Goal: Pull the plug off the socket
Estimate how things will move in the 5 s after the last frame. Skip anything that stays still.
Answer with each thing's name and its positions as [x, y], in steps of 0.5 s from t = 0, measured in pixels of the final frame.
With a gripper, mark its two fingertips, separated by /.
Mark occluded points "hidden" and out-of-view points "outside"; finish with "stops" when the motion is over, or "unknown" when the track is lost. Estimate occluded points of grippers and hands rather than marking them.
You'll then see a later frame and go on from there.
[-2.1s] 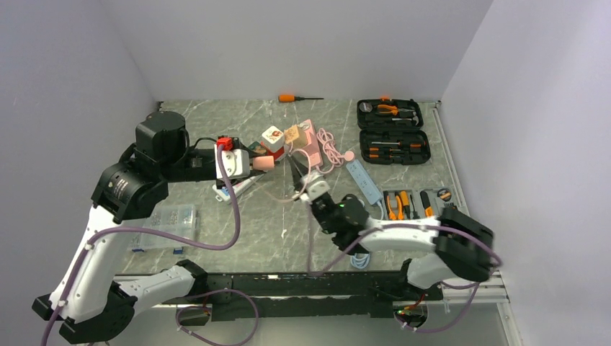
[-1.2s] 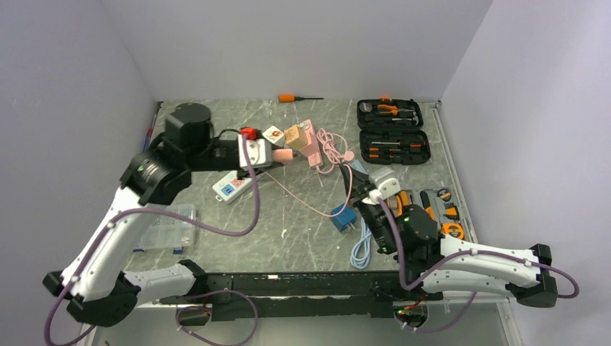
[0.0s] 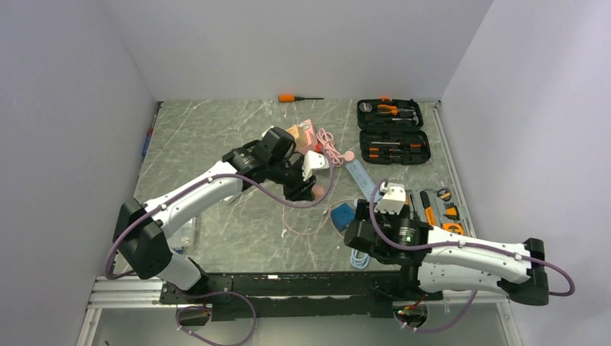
small pink charger plug: [318, 192] [329, 220] [337, 243] [354, 238] [347, 230] stops
white power strip with colored cubes: [250, 171] [250, 171] [250, 171] [250, 171] [250, 171] [250, 171] [250, 171] [249, 171] [247, 169] [244, 167] [238, 166]
robot's left gripper: [314, 192]/[315, 200] [325, 217]/[325, 225] [334, 241]/[331, 249] [361, 229]/[352, 251] [343, 212]/[335, 238] [276, 129]/[289, 152] [271, 118]/[286, 137] [269, 127]/[283, 145] [264, 129]/[278, 147] [258, 129]/[273, 146] [240, 134]/[256, 150]
robot's right gripper: [360, 214]/[386, 217] [374, 196]/[400, 205] [380, 179]/[410, 191] [375, 174]/[403, 184] [376, 168]/[405, 178] [364, 158]/[392, 167] [346, 146]/[373, 152] [315, 152]/[341, 148] [300, 156]/[323, 145] [296, 151]/[313, 143] [297, 156]/[313, 150]

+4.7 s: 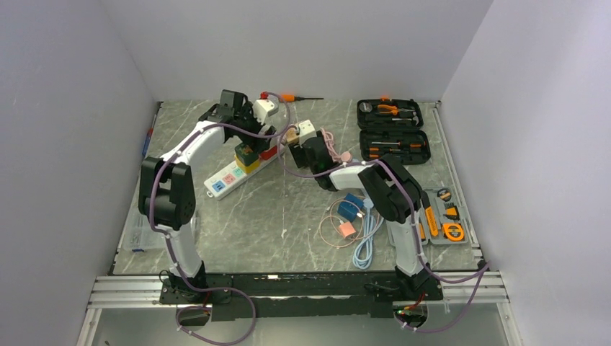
tan cube adapter: [292, 137] [300, 147] [304, 155] [305, 158] [305, 158] [305, 158] [297, 159] [292, 173] [290, 183] [289, 187] [287, 191]
pink cube adapter: hidden [303, 162] [302, 165] [302, 167] [302, 167] [302, 167] [301, 171] [299, 173] [298, 176] [297, 179] [297, 181]
pink power strip: hidden [305, 169] [304, 171] [304, 172] [304, 172] [304, 172] [302, 173] [300, 165] stops
white power strip with colored cubes: [243, 167] [234, 165] [229, 164] [228, 164] [228, 164] [228, 164] [228, 164] [231, 170] [235, 176] [235, 179] [235, 181]
robot's left gripper: [253, 130]/[268, 147] [230, 138]/[248, 154] [263, 106]/[277, 125] [279, 138]/[288, 153] [284, 142]/[291, 158] [283, 154]/[287, 160] [285, 155]/[285, 156] [286, 150]/[286, 150] [288, 148]/[288, 149] [288, 150]/[288, 151] [287, 154]/[287, 155]
robot's right gripper: [297, 154]/[313, 146] [298, 165]/[312, 160] [296, 181]/[311, 174] [296, 180]/[311, 174] [297, 179]/[311, 173] [296, 179]/[311, 172] [289, 170]/[307, 159] [309, 133]/[322, 125] [304, 155]/[314, 149] [290, 158]/[297, 151] [290, 160]/[292, 157]

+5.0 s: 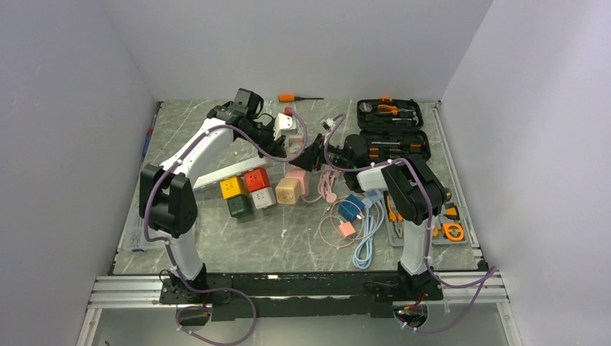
tan cube adapter: [287, 191] [294, 175] [297, 167] [295, 176] [290, 185] [283, 189] [276, 191] [272, 193] [269, 191] stops
pink cube adapter: [297, 182] [307, 171] [313, 165] [311, 172] [306, 180] [299, 182] [293, 182] [291, 184] [289, 183] stops
pink power strip: [298, 162] [310, 157] [319, 154] [318, 159] [314, 166] [307, 166] [301, 165] [297, 166] stops
white power strip with colored cubes: [235, 182] [237, 186] [234, 185] [225, 169] stops
robot's left gripper: [287, 155]/[287, 156] [284, 157]/[284, 158] [285, 165]/[285, 166] [269, 129]/[269, 130] [261, 122]/[274, 134] [245, 93]/[264, 111] [263, 155]/[275, 170] [280, 164]/[290, 178] [279, 171]/[292, 185] [282, 174]/[294, 184] [283, 175]/[293, 183]
robot's right gripper: [290, 160]/[292, 157] [290, 158]/[293, 155] [311, 145]/[316, 144] [310, 152]/[314, 150] [303, 161]/[308, 159] [300, 163]/[305, 160] [289, 159]/[295, 155] [286, 160]/[292, 155] [286, 158]/[292, 154] stops

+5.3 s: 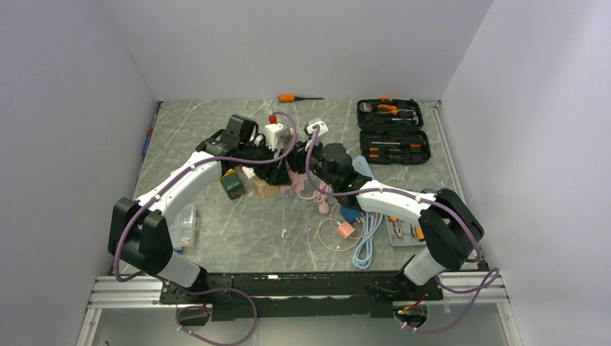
tan cube adapter: [265, 187] [262, 184] [253, 188] [247, 192] [252, 199] [265, 206] [278, 210] [279, 213] stops
pink cube adapter: [284, 180] [280, 177] [273, 181] [269, 186] [274, 194] [285, 201] [294, 202] [296, 204] [297, 206] [300, 213] [299, 220]
pink power strip: [295, 161] [295, 156] [303, 154] [310, 154] stops
robot's left gripper: [281, 173]/[291, 182] [277, 168]/[287, 178] [269, 175]/[280, 185] [267, 179]/[278, 192] [265, 185]/[275, 198] [284, 203]/[295, 213] [291, 199]/[304, 206] [287, 187]/[303, 196] [244, 150]/[261, 164] [228, 175]/[243, 197] [227, 178]/[241, 200]
robot's right gripper: [285, 152]/[291, 148] [285, 147]/[292, 143] [314, 149]/[320, 147] [301, 146]/[308, 144] [304, 158]/[327, 156] [315, 132]/[341, 133] [322, 159]/[348, 157] [319, 167]/[346, 162] [299, 194]/[319, 185] [293, 189]/[307, 181] [304, 201]/[318, 193]

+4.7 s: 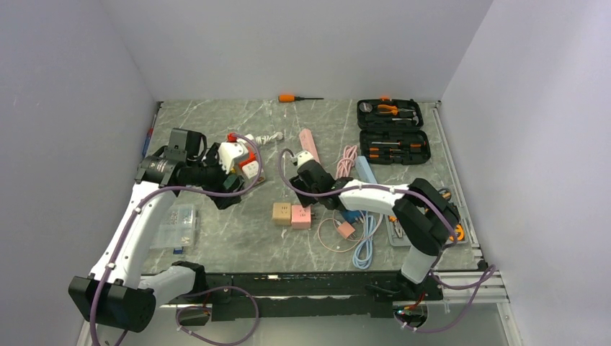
tan cube adapter: [282, 213] [282, 213] [284, 214] [284, 214] [284, 214] [283, 213] [282, 214] [281, 199] [275, 192] [273, 197] [269, 192]
pink cube adapter: [301, 216] [298, 224] [296, 228] [296, 228] [296, 228] [295, 228] hidden [294, 209] [289, 205] stops
robot's left gripper: [226, 177]/[241, 200] [226, 177]/[241, 199] [225, 175]/[240, 198] [222, 175]/[238, 199] [221, 177]/[238, 199] [221, 179]/[238, 201] [221, 178]/[237, 201] [225, 177]/[234, 209] [264, 191]/[258, 217] [276, 188]/[267, 209] [280, 195]/[274, 207]
robot's right gripper: [302, 197]/[315, 189] [300, 208]/[314, 199] [298, 208]/[321, 193] [293, 206]/[316, 193] [284, 225]/[304, 207] [285, 235]/[302, 217] [287, 236]/[299, 223] [287, 225]/[297, 212] [282, 217]/[289, 204] [279, 221]/[284, 207] [276, 221]/[281, 208]

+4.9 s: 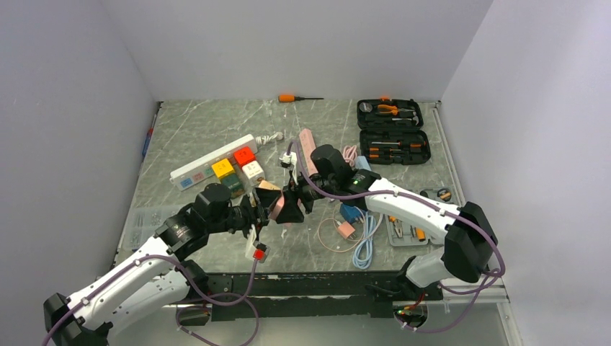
tan cube adapter: [268, 192] [274, 194] [278, 191] [281, 187] [281, 185] [282, 182] hidden hidden hidden hidden hidden
pink cube adapter: [284, 205] [287, 206] [292, 204] [294, 200] [294, 198] [295, 195] [302, 212] [310, 217] [319, 202] stops
robot's left gripper: [280, 195]/[274, 207] [284, 195]/[276, 208] [288, 193]/[280, 206] [290, 187]/[282, 200] [288, 183]/[281, 196] [288, 181]/[281, 195] [287, 175]/[281, 189] [228, 164]/[226, 180] [234, 170]/[232, 187] [241, 177]/[238, 194] [273, 197]/[271, 215]
robot's right gripper: [276, 221]/[281, 207] [280, 223]/[285, 210] [284, 221]/[291, 208] [286, 216]/[295, 204] [286, 213]/[295, 201] [287, 211]/[297, 199] [290, 208]/[301, 197] [304, 232]/[314, 221] [316, 203]/[331, 197] [308, 201]/[332, 193] [330, 160]/[358, 157]

